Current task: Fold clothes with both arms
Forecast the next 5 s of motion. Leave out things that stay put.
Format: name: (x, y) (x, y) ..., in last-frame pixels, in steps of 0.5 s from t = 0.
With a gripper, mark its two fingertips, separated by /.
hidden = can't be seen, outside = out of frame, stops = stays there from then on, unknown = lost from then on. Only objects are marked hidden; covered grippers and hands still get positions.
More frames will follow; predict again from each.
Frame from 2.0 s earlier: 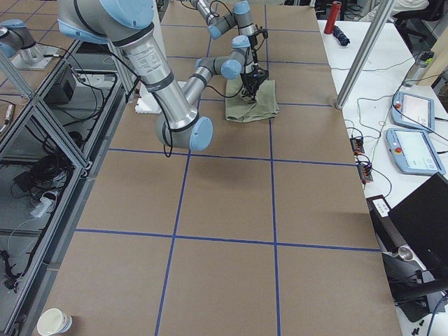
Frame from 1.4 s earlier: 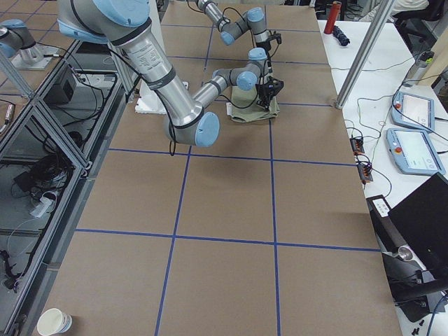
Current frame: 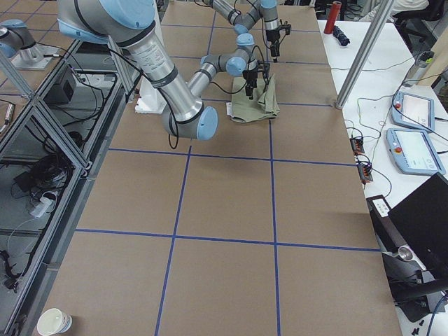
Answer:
robot's left gripper: (277, 58)/(275, 64) (277, 58)/(275, 63) (277, 57)/(275, 63) (277, 57)/(274, 62) (277, 57)/(274, 62) (277, 57)/(274, 62) (277, 57)/(274, 63) (277, 57)/(274, 63) (277, 57)/(274, 63) (276, 60)/(275, 65) (276, 74)/(279, 80)
robot's right gripper: (256, 88)/(253, 99) (253, 97)/(250, 107) (269, 106)/(267, 114) (294, 111)/(292, 120) (297, 100)/(295, 109) (285, 93)/(283, 103) (274, 100)/(273, 109) (273, 109)/(274, 117) (278, 119)/(283, 125) (287, 110)/(292, 119) (294, 104)/(298, 115)

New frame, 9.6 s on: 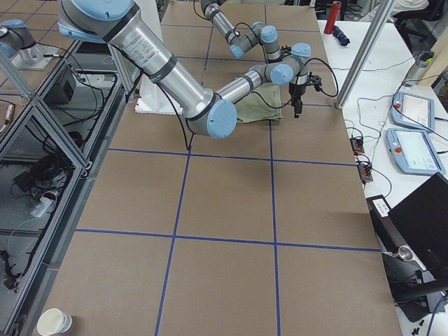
robot's left gripper: (279, 79)/(281, 85) (277, 80)/(279, 86) (276, 83)/(278, 88) (276, 84)/(276, 84) (275, 81)/(275, 81) (277, 79)/(277, 79) (281, 70)/(281, 75) (287, 36)/(284, 44) outside/(282, 4) outside outside
robot's right gripper: (293, 106)/(296, 117) (293, 107)/(296, 118) (293, 107)/(296, 118) (293, 106)/(296, 117) (293, 106)/(296, 117) (293, 107)/(296, 118) (296, 107)/(299, 118) (305, 121)/(310, 135) (309, 160)/(320, 178) (266, 202)/(274, 226) (236, 210)/(240, 234)

